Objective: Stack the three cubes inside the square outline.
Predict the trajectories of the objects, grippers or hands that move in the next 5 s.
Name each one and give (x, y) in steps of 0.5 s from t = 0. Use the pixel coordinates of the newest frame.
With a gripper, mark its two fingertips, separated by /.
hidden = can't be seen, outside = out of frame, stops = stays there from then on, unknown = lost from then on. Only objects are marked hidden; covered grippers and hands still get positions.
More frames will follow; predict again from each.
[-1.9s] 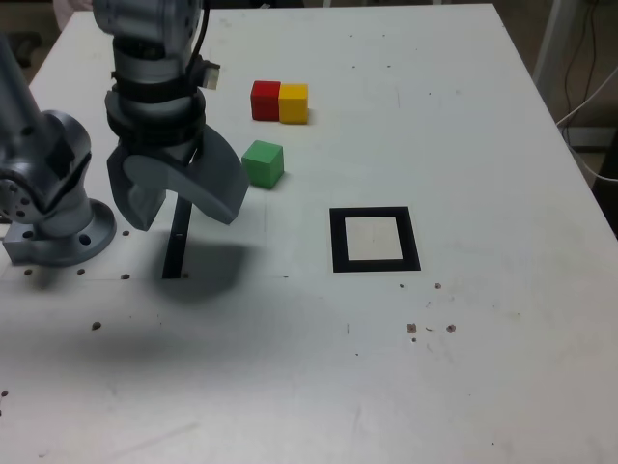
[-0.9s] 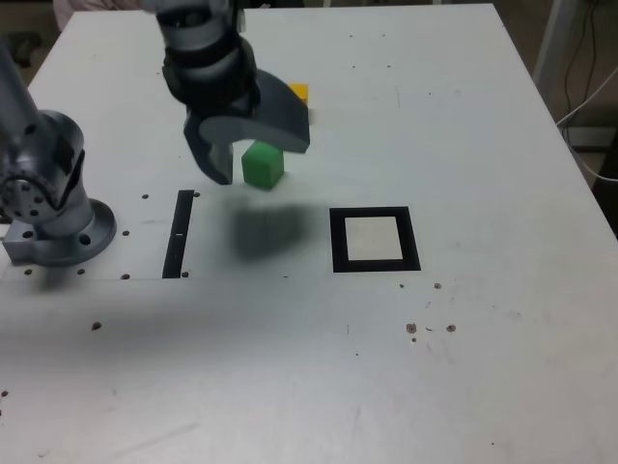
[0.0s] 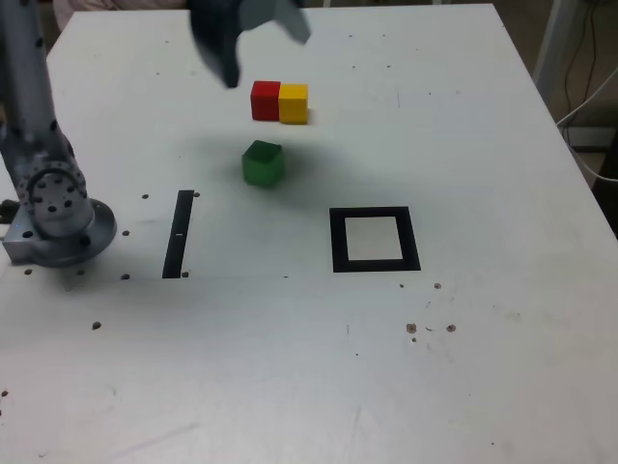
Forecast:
red cube: (266, 101) (266, 101) (266, 101) (266, 101) (266, 101) (265, 102) (264, 102) (257, 77) (294, 62) (349, 114) (368, 174)
gripper: (297, 62)/(230, 74) (269, 56)/(219, 69) (253, 77)/(219, 93) (269, 87)/(243, 107) (273, 97)/(251, 114) (269, 107)/(254, 118) (264, 114)/(255, 120) (249, 87)/(241, 92) (287, 62)/(274, 64) (346, 126)/(329, 125) (368, 187)/(349, 185)

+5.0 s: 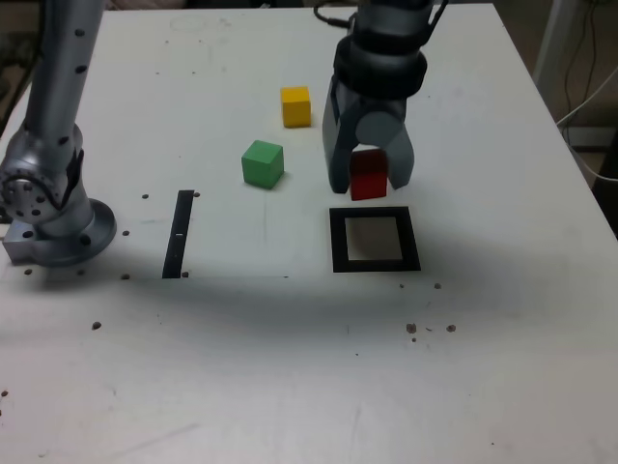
red cube: (368, 174) (360, 210) (365, 213) (370, 220) (372, 225) stops
gripper: (368, 187)/(349, 185) (361, 221)/(341, 218) (373, 225)/(347, 222) (380, 231)/(352, 229) (429, 236)/(348, 227) (425, 204)/(343, 196) (404, 90)/(322, 81) (370, 85)/(301, 79) (325, 97)/(260, 87) (331, 104)/(277, 100) (317, 114)/(282, 111)

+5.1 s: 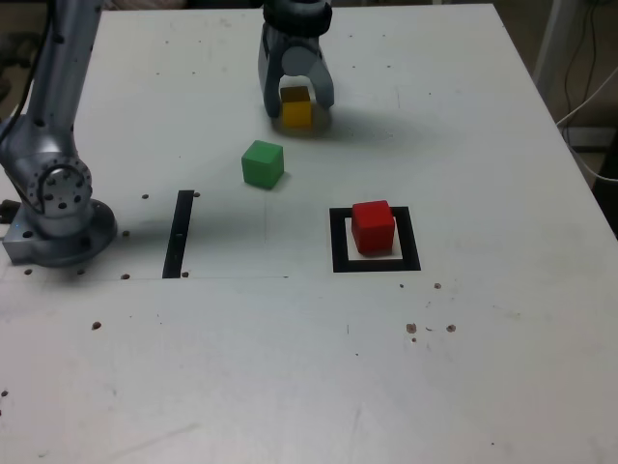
yellow cube: (295, 106) (295, 109) (310, 113) (328, 119) (350, 140) (362, 166) (362, 176) (365, 185) (370, 190) (370, 199) (371, 206)
gripper: (313, 114)/(283, 112) (313, 115)/(285, 113) (312, 107)/(296, 107) (331, 105)/(315, 104) (360, 144)/(342, 143) (374, 174)/(354, 172) (364, 181)/(345, 180) (368, 194)/(348, 193) (379, 196)/(350, 192) (397, 202)/(353, 196) (404, 204)/(349, 196)

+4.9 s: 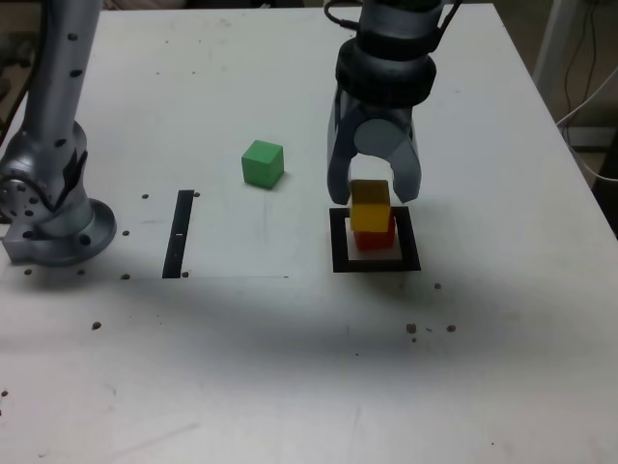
green cube: (263, 163) (263, 163) (263, 163) (263, 163) (263, 163) (263, 163) (263, 163) (263, 167) (271, 152) (287, 80) (314, 108)
gripper: (404, 204)/(350, 196) (431, 207)/(344, 195) (386, 128)/(298, 123) (328, 122)/(247, 104) (304, 153)/(229, 128) (305, 167)/(241, 149) (295, 180)/(247, 166) (280, 189)/(250, 179) (273, 162)/(264, 160) (288, 95)/(279, 94) (329, 139)/(319, 137)

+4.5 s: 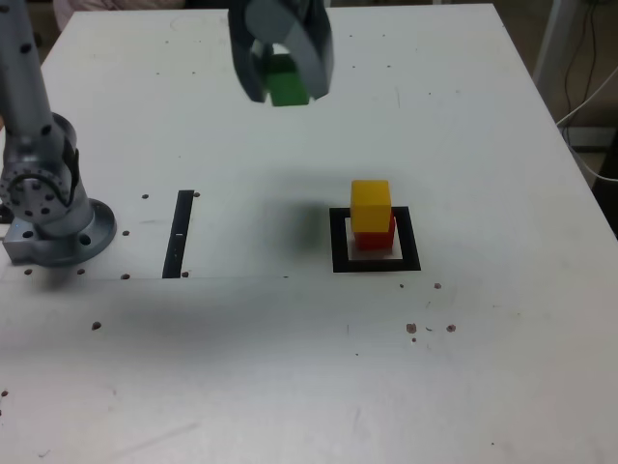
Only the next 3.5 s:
green cube: (287, 80) (314, 108) (340, 136) (358, 155) (369, 165) (376, 173) stops
gripper: (288, 95)/(279, 94) (329, 139)/(319, 137) (363, 169)/(344, 166) (370, 176)/(344, 171) (390, 190)/(352, 182) (435, 194)/(345, 174) (435, 161)/(340, 147) (367, 119)/(273, 102)

